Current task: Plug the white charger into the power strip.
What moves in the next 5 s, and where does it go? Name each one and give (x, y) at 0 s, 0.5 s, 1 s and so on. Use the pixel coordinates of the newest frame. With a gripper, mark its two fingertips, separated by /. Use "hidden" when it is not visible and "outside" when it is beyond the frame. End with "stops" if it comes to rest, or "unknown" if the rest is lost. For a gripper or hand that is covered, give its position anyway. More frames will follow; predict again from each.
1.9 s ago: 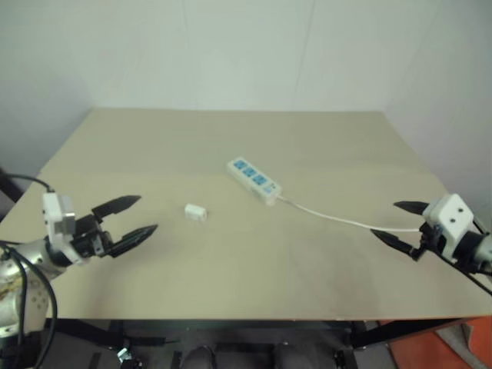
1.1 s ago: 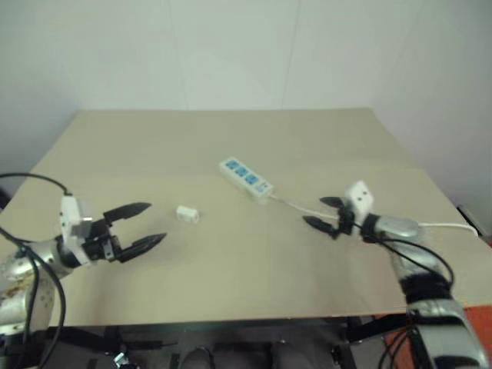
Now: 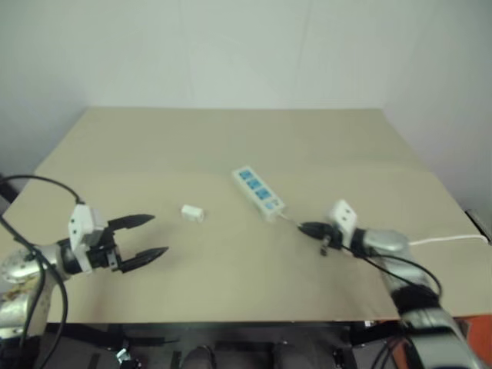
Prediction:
white power strip with blue sockets: (258, 193) (261, 202) (264, 210) (265, 213) (264, 213) (263, 214) (260, 229) (258, 244) (254, 246) (250, 245) (247, 245)
left gripper: (169, 248)/(155, 217) (172, 245)/(158, 215) (174, 243)/(161, 213) (175, 243)/(161, 213) (177, 242)/(164, 212) (177, 241)/(164, 212) (182, 231)/(174, 205) (188, 220)/(185, 198) (186, 224)/(191, 201) (183, 223)/(192, 204) (184, 221)/(192, 205)
right gripper: (298, 228)/(301, 224) (283, 230)/(294, 220) (268, 233)/(287, 217) (267, 230)/(288, 215) (268, 238)/(291, 223) (264, 233)/(287, 221) (272, 248)/(287, 229) (279, 263)/(287, 236) (276, 267)/(284, 238) (272, 267)/(281, 239) (267, 267)/(277, 239)

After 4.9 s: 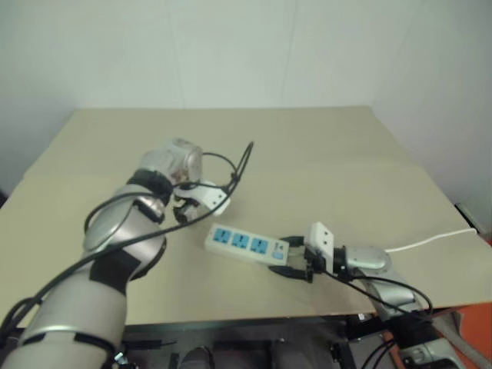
white charger: (186, 212) (188, 211) (219, 172) (233, 207) (244, 234) (249, 237) (252, 236) (252, 235) (251, 237) (250, 239) (249, 241)
left gripper: (183, 221)/(192, 205) (188, 218)/(194, 205) (225, 175)/(226, 162) (236, 204)/(234, 193) (248, 232)/(246, 221) (253, 236)/(253, 225) (257, 235)/(256, 224) (258, 234)/(257, 224) (256, 237)/(256, 226) (255, 240)/(255, 228) (254, 243)/(254, 231)
right gripper: (268, 268)/(278, 239) (267, 267)/(277, 239) (267, 265)/(272, 236) (264, 261)/(268, 232) stops

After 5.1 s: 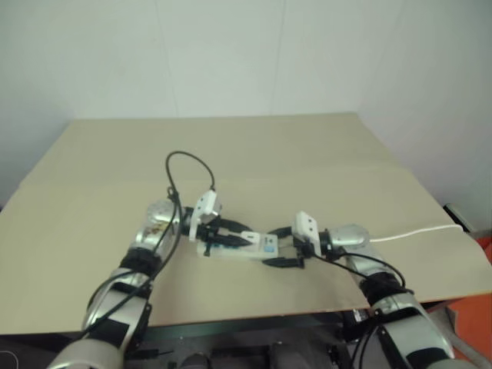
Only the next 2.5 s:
white power strip with blue sockets: (238, 247) (237, 246) (238, 244) (248, 244) stops
white charger: (249, 242) (249, 241) (251, 240) (261, 239) stops
left gripper: (253, 244)/(254, 231) (243, 246)/(243, 224) (224, 241)/(225, 210) (186, 239)/(177, 209) (175, 222)/(159, 196) (176, 213)/(158, 192)
right gripper: (261, 261)/(266, 234) (261, 263)/(267, 233) (262, 263)/(269, 232) (320, 255)/(323, 224) (345, 266)/(352, 233) (340, 266)/(350, 234)

